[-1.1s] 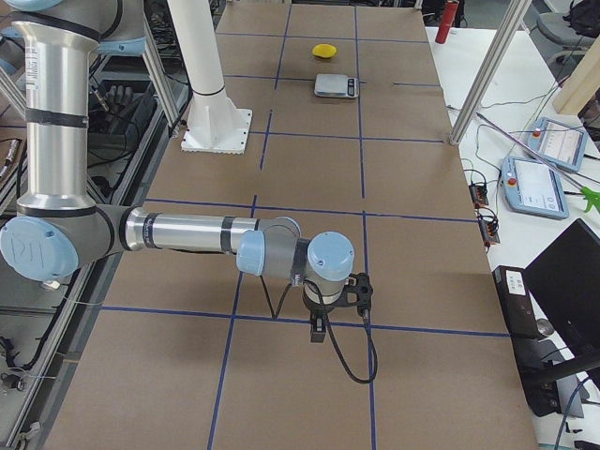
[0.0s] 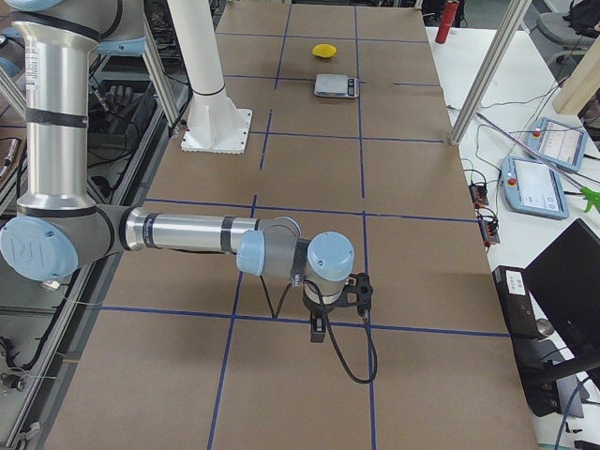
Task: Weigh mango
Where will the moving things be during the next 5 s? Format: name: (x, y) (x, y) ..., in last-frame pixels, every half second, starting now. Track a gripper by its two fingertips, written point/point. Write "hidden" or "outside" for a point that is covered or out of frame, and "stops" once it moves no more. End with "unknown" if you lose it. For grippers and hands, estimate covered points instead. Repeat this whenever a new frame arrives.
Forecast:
yellow mango: (324, 51) (324, 51) (324, 51) (324, 51) (325, 50) (325, 50) (328, 58) (332, 69) (333, 75) stops
right gripper: outside outside outside outside (325, 54)/(326, 48) (325, 54)/(326, 48) (329, 64)/(330, 57) (334, 74)/(334, 67) (335, 79)/(335, 72) (333, 80)/(334, 72) outside

